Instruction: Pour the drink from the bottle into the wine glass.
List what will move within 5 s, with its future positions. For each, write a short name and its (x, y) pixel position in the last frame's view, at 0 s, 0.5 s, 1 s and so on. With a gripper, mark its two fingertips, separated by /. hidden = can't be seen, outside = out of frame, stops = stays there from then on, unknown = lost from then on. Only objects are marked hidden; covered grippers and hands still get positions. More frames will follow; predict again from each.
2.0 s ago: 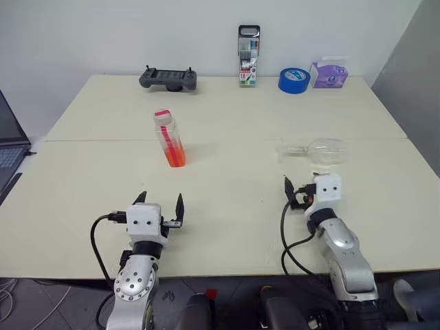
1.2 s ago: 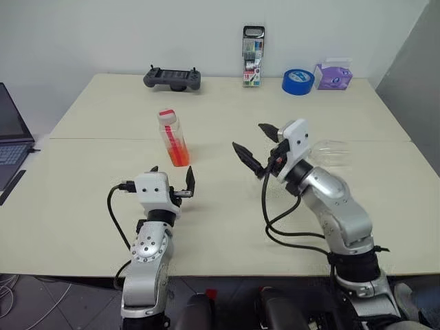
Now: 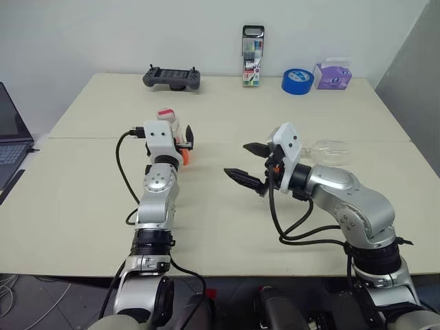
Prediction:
clear plastic bottle with red stripe: (173, 140) (173, 140) (173, 140) (225, 153) (234, 159) (257, 182) (262, 186) (260, 181) (259, 177) (260, 177) (267, 187)
white bottle cap with red stripe: (166, 116) (166, 116) (167, 115) (223, 128) (235, 134) (260, 153) (266, 161) (263, 157) (262, 155) (265, 156) (274, 164)
left gripper: (157, 126)/(188, 125) (157, 122)/(189, 122) (161, 123)/(180, 122) (214, 137)/(234, 146) (223, 142)/(243, 153) (253, 159)/(272, 173) (259, 166)/(278, 184) (256, 163)/(275, 181) (254, 162)/(273, 178) (256, 161)/(274, 175) (266, 167)/(284, 184)
right gripper: (223, 169)/(243, 146) (221, 171)/(241, 148) (215, 171)/(236, 149) (214, 126)/(242, 112) (221, 133)/(243, 125) (245, 160)/(252, 143) (249, 167)/(261, 151) (245, 161)/(265, 149) (243, 155)/(267, 146) (247, 153)/(268, 146) (259, 173)/(261, 155)

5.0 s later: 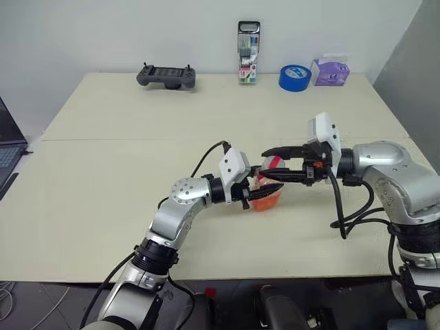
clear plastic bottle with red stripe: (267, 187) (267, 181) (266, 175) (264, 172) (263, 172) (263, 171) (267, 169) (266, 173) (261, 167) stops
white bottle cap with red stripe: (274, 164) (272, 158) (270, 151) (268, 148) (267, 150) (266, 150) (269, 147) (270, 152) (263, 145) stops
left gripper: (266, 167)/(284, 184) (264, 161)/(282, 178) (262, 156)/(280, 171) (261, 153)/(277, 168) (259, 153)/(276, 168) (258, 153)/(276, 167) (261, 152)/(279, 167) (263, 155)/(281, 171) (256, 149)/(274, 164) stops
right gripper: (259, 173)/(261, 155) (258, 164)/(270, 147) (257, 155)/(279, 139) (253, 148)/(281, 136) (248, 147)/(272, 138) (250, 149)/(271, 140) (257, 152)/(271, 138) (264, 162)/(268, 142) (267, 164)/(278, 133) (247, 154)/(272, 131) (242, 141)/(269, 123)

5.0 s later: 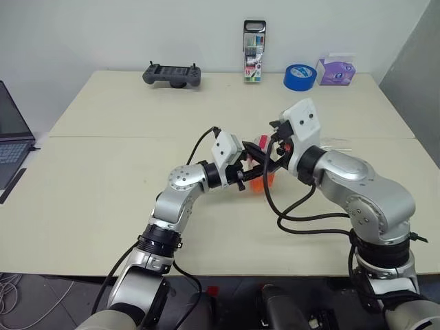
clear plastic bottle with red stripe: (261, 167) (262, 167) (261, 167) (261, 167) (261, 166) (260, 166) (253, 162) (224, 145) (159, 134) (155, 134) (151, 134)
white bottle cap with red stripe: (263, 144) (264, 145) (263, 145) (264, 142) (265, 139) (321, 127) (344, 190) hidden (344, 191) stops
left gripper: (256, 149)/(274, 164) (257, 149)/(275, 164) (256, 149)/(274, 164) (256, 149)/(274, 164) (256, 149)/(274, 164) (254, 149)/(273, 163) (247, 145)/(265, 159) (217, 131)/(236, 139) (150, 120)/(169, 124) (142, 124)/(165, 128) (136, 128)/(163, 133)
right gripper: (242, 141)/(269, 123) (251, 149)/(277, 126) (258, 152)/(282, 129) (255, 147)/(277, 130) (252, 142)/(272, 131) (308, 128)/(330, 122) (335, 189)/(353, 184) (321, 158)/(351, 153) (213, 172)/(234, 151) (214, 169)/(236, 148) (217, 168)/(239, 148)

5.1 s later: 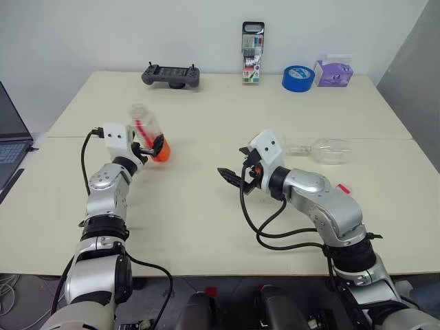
clear wine glass: (317, 151) (317, 151) (317, 151) (317, 151) (317, 142) (306, 137) (276, 143) (247, 149) (234, 152) (236, 151) (239, 150)
left gripper: (135, 129)/(163, 134) (136, 133)/(164, 138) (155, 184)/(178, 196) (221, 182)/(239, 204) (216, 176)/(235, 197) (205, 174)/(225, 194) (190, 174)/(211, 191) (174, 173)/(196, 188) (166, 171)/(190, 184) (156, 168)/(182, 179) (138, 155)/(168, 162)
right gripper: (217, 168)/(239, 148) (223, 165)/(245, 147) (282, 157)/(311, 153) (298, 135)/(320, 151) (296, 135)/(310, 139) (287, 140)/(296, 135) (262, 149)/(272, 146) (237, 159)/(247, 157) (221, 166)/(238, 161) (226, 180)/(250, 166) (259, 171)/(276, 147)

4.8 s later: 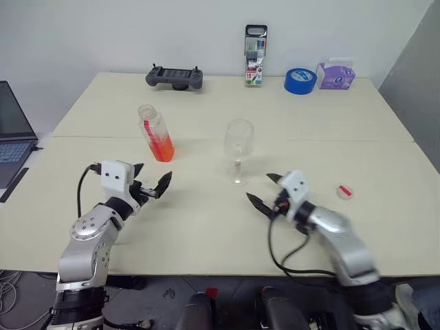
clear plastic bottle with red stripe: (152, 134) (152, 134) (154, 134) (157, 133) (171, 123) (191, 107) (206, 102) (207, 100) (210, 94) stops
left gripper: (144, 163)/(172, 171) (131, 143)/(161, 148) (136, 127)/(165, 131) (146, 122)/(169, 126) (166, 109)/(182, 118) (195, 89)/(206, 107) (217, 86)/(217, 110) (219, 88)/(214, 112) (224, 85)/(217, 108) stops
right gripper: (246, 192)/(266, 174) (278, 139)/(291, 107) (272, 136)/(282, 100) (266, 147)/(275, 111) (267, 153)/(283, 122) (273, 159)/(296, 136) (275, 167)/(302, 147) (274, 166)/(301, 147) (274, 163)/(302, 145) (271, 162)/(298, 142) (269, 161)/(296, 141)

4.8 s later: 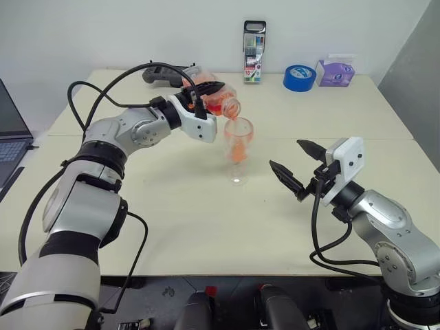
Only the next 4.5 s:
clear plastic bottle with red stripe: (210, 91) (210, 89) (209, 88) (208, 85) (205, 83) (186, 93) (156, 111) (136, 128) (135, 133) (136, 134)
left gripper: (225, 83)/(217, 106) (225, 81)/(217, 104) (224, 79)/(216, 102) (224, 77)/(216, 100) (221, 74)/(213, 98) (195, 83)/(195, 101) (152, 100)/(165, 108) (125, 115)/(145, 118) (122, 123)/(149, 126) (114, 149)/(143, 155)
right gripper: (269, 160)/(297, 141) (268, 162)/(295, 142) (266, 163)/(292, 142) (263, 166)/(288, 144) (260, 162)/(286, 139) (240, 159)/(265, 134) (209, 158)/(232, 129) (191, 157)/(213, 125) (194, 157)/(215, 126) (220, 147)/(242, 120)

